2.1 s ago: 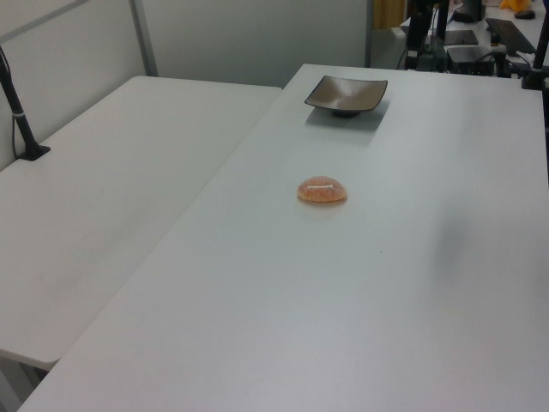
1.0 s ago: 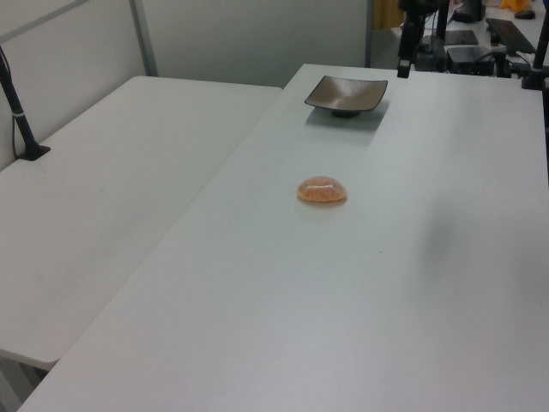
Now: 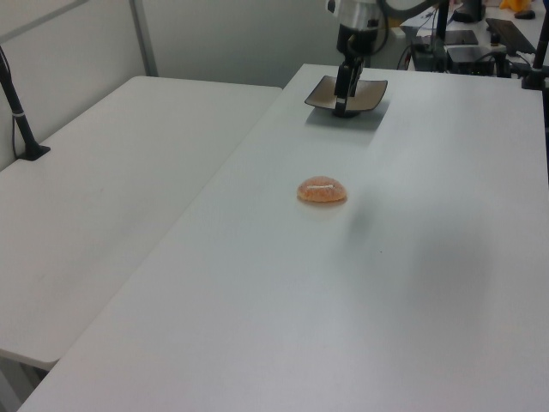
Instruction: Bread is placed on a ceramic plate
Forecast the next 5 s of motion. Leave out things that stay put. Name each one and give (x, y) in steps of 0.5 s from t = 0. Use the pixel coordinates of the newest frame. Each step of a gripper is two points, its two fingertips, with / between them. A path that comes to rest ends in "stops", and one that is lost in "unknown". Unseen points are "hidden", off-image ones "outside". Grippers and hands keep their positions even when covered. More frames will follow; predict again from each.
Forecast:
orange bread roll: (322, 190) (322, 190) (322, 190) (322, 190) (322, 190) (322, 190) (322, 184) (322, 172) (343, 123) (367, 89) (386, 64)
gripper: (341, 103)/(333, 120) (322, 134)/(314, 151) (314, 159)/(307, 178) (313, 176)/(306, 196) (316, 184)/(310, 206) (318, 190)/(312, 210) (315, 199)/(313, 207) (314, 186)/(312, 190) (335, 131)/(333, 135) (363, 87)/(362, 90) (379, 75)/(380, 77)

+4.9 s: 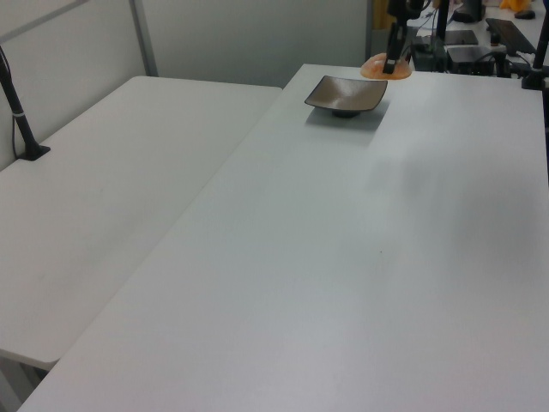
orange bread roll: (386, 67) (384, 53) (363, 58) (346, 78) (342, 91) (342, 97) stops
gripper: (376, 77)/(376, 80) (372, 61)/(372, 64) (352, 65)/(351, 68) (333, 85)/(331, 88) (332, 93)/(328, 100) (335, 85)/(327, 102) (341, 56)/(334, 73) (374, 29)/(370, 38) (407, 14)/(395, 15) (414, 35)/(398, 43) (416, 63)/(406, 77)

